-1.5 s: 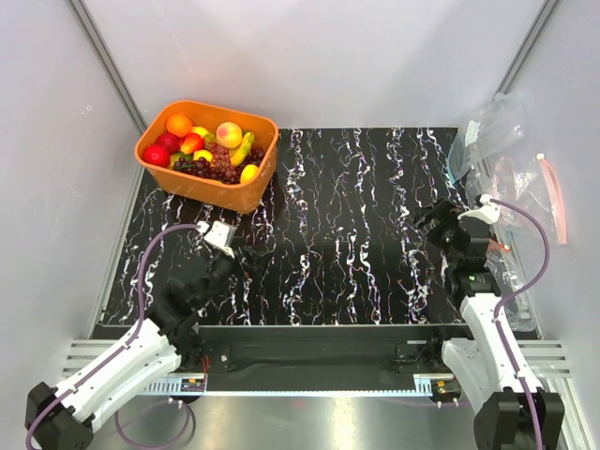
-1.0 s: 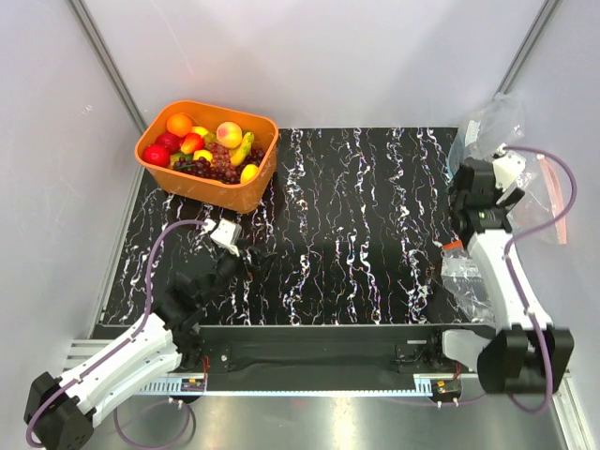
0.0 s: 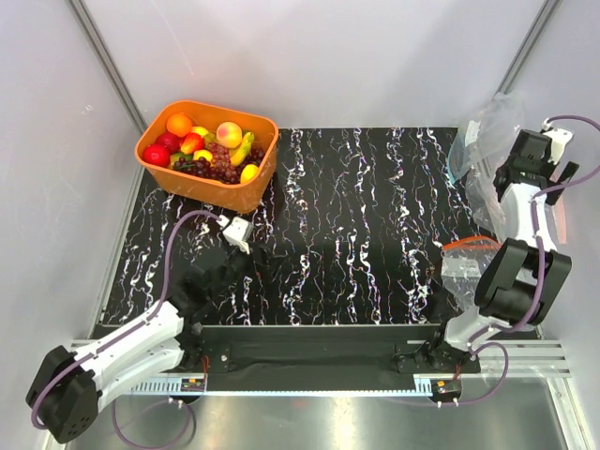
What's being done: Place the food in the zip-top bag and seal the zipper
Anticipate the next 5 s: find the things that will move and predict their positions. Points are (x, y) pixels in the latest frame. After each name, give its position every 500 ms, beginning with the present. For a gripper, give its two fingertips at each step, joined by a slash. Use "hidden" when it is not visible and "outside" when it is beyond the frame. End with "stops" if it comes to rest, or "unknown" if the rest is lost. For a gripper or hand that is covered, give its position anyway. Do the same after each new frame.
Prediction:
clear dotted bag with pink zipper: (528, 197) (456, 180) (384, 164) (318, 217) (300, 236) (296, 236) (298, 237) (296, 236) (293, 242) (287, 242) (287, 244)
clear bag with blue zipper: (484, 138) (461, 127) (438, 116) (430, 111) stops
robot's left gripper: (258, 244)/(284, 256) (260, 249)/(285, 260) (260, 242)/(285, 256) (250, 239)/(278, 249) (254, 240)/(281, 248) (261, 247)/(285, 248) (285, 244)/(287, 244) (284, 245)/(284, 245) (281, 249)/(281, 249) stops
robot's right gripper: (526, 180)/(559, 195) (532, 187)/(532, 187) (410, 152)/(410, 152) (329, 216)/(329, 216) (308, 243)/(308, 243) (303, 243)/(303, 243) (301, 250)/(301, 250) (306, 252)/(319, 242) (316, 256)/(327, 248) (314, 260)/(323, 254) (319, 249)/(328, 242)

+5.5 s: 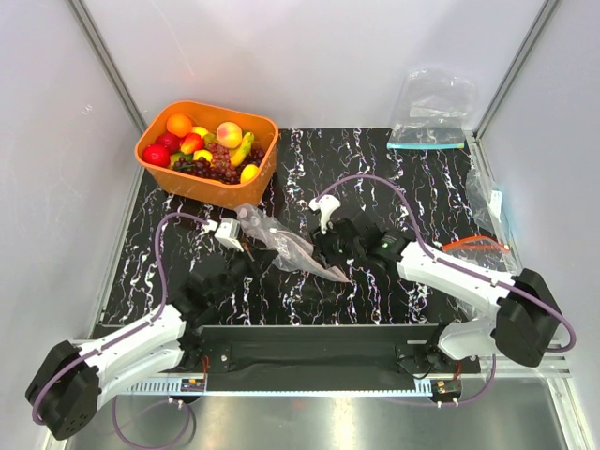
clear dotted bag with pink zipper: (287, 244) (312, 227) (351, 211) (365, 218) (349, 224) (344, 231) (341, 244) (346, 247) stops
robot's left gripper: (276, 251)/(276, 251) (270, 251)/(286, 253) (295, 238)/(314, 244) (317, 246)/(333, 250) (314, 245)/(329, 247) (308, 241)/(317, 241) (310, 248)/(310, 248) (314, 253)/(314, 253) (314, 253)/(314, 253) (310, 252)/(310, 252) (301, 247)/(301, 247)
robot's right gripper: (314, 256)/(322, 250) (328, 251)/(328, 251) (370, 231)/(370, 231) (353, 237)/(353, 237) (337, 243)/(337, 243) (328, 245)/(328, 245) (331, 230)/(353, 227) (360, 206)/(382, 209) (349, 189)/(370, 195) (368, 201)/(368, 201) (384, 197)/(405, 204)

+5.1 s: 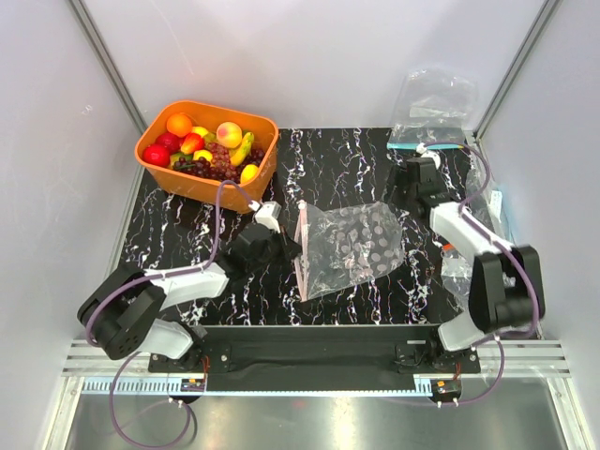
clear dotted bag with pink zipper: (347, 247) (353, 240) (355, 239) (348, 235) (348, 234) (358, 231) (376, 230) (384, 230) (382, 225) stops
robot's left gripper: (302, 247)/(302, 247) (315, 232)/(315, 232) (317, 231)/(317, 231) (312, 230)/(312, 230) (312, 229)/(312, 229) (316, 228)/(316, 228) (324, 217)/(333, 218) (290, 193)/(317, 189) (219, 137)/(250, 130) (205, 138)/(234, 135) (217, 146)/(243, 143)
robot's right gripper: (384, 195)/(406, 202) (336, 213)/(356, 210) (352, 216)/(371, 219) (321, 237)/(344, 236) (314, 235)/(330, 234) (332, 231)/(332, 231) (356, 224)/(356, 224) (358, 221)/(358, 221) (355, 214)/(355, 214) stops

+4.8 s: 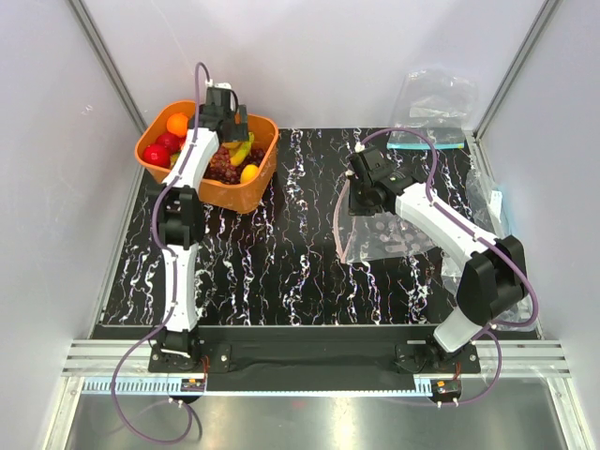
clear dotted bag with pink zipper: (381, 223) (381, 222) (381, 221) (382, 221) (381, 220) (373, 218) (365, 216) (360, 217) (358, 218) (363, 219) (373, 222)
yellow-orange peach: (229, 135) (223, 125) (218, 115) (233, 125) (247, 129) (281, 142) (311, 154) (324, 158) (333, 167) (338, 182) (338, 192)
red grape bunch: (219, 159) (217, 156) (215, 152) (227, 162) (237, 168) (271, 182) (303, 196) (319, 201) (330, 209) (335, 221) (341, 229)
robot's left gripper: (211, 139)/(239, 137) (219, 148)/(238, 144) (211, 131)/(232, 128) (224, 141)/(245, 139) (237, 143)/(259, 143) (259, 140)/(282, 143) (303, 164)/(323, 170) (323, 168)/(340, 175) (335, 176)/(349, 182) (336, 191)/(350, 197) (336, 201)/(350, 208)
robot's right gripper: (354, 213)/(354, 213) (353, 212)/(353, 212) (354, 211)/(354, 211) (356, 211)/(356, 211) (355, 210)/(355, 210) (348, 207)/(348, 207) (341, 206)/(341, 206) (340, 205)/(340, 205) (342, 203)/(342, 203) (349, 202)/(349, 202) (354, 203)/(354, 203)

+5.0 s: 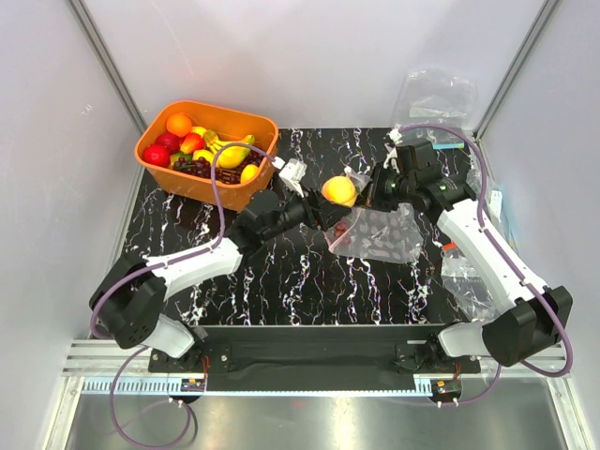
clear dotted bag with pink zipper: (374, 222) (388, 228) (394, 228) (392, 227) (394, 222) (393, 229) (384, 231) (380, 231) (380, 231) (377, 232) (353, 221)
yellow-orange peach: (338, 193) (343, 211) (354, 215) (361, 219) (370, 221) (372, 215) (392, 242) (392, 237) (392, 236) (390, 238) (362, 237)
red grape bunch: (341, 230) (347, 240) (353, 243) (353, 242) (354, 239) (348, 238) (344, 243) (340, 239) (340, 239) (339, 239) (340, 224)
robot's left gripper: (336, 202)/(350, 209) (337, 221)/(352, 226) (345, 225)/(362, 232) (344, 227)/(363, 236) (357, 228)/(368, 233) (356, 220)/(371, 228) (332, 220)/(350, 228) (313, 240)/(325, 243) (319, 241)/(327, 242) (327, 233)/(327, 233) (325, 211)/(325, 211)
robot's right gripper: (355, 203)/(355, 203) (359, 203)/(359, 203) (360, 205)/(360, 205) (363, 211)/(363, 211) (358, 209)/(358, 209) (364, 207)/(364, 207) (363, 214)/(363, 214) (359, 211)/(359, 211) (357, 213)/(357, 213) (356, 214)/(356, 214) (365, 213)/(365, 213)

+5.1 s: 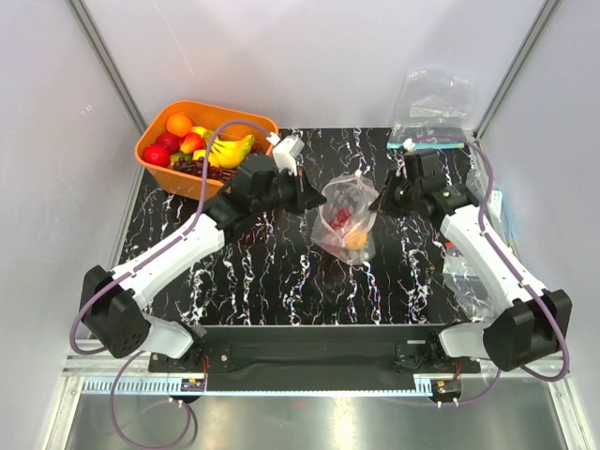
clear dotted bag with pink zipper: (346, 218) (363, 209) (377, 223) (376, 221) (370, 220) (375, 220) (382, 219) (381, 218) (376, 220) (371, 223) (371, 223)
yellow-orange peach: (354, 237) (373, 228) (406, 240) (403, 241) (397, 241) (400, 241) (405, 241) (406, 240) (404, 240) stops
red grape bunch: (340, 220) (356, 218) (379, 237) (377, 235) (372, 237) (377, 236) (385, 234) (384, 233) (380, 235) stops
robot's left gripper: (325, 199)/(325, 199) (335, 194)/(335, 194) (329, 216)/(329, 216) (331, 214)/(331, 214) (331, 211)/(331, 211) (331, 207)/(331, 207) (284, 184)/(311, 184) (167, 134)/(199, 122) (152, 143)/(184, 139) (148, 149)/(178, 152) (151, 158)/(172, 159)
robot's right gripper: (372, 208)/(372, 208) (399, 177)/(399, 177) (387, 202)/(392, 203) (378, 199)/(388, 202) (364, 207)/(370, 208) (385, 197)/(385, 197) (392, 201)/(392, 201) (384, 199)/(384, 199) (373, 202)/(373, 202) (368, 211)/(368, 211) (367, 213)/(367, 213)

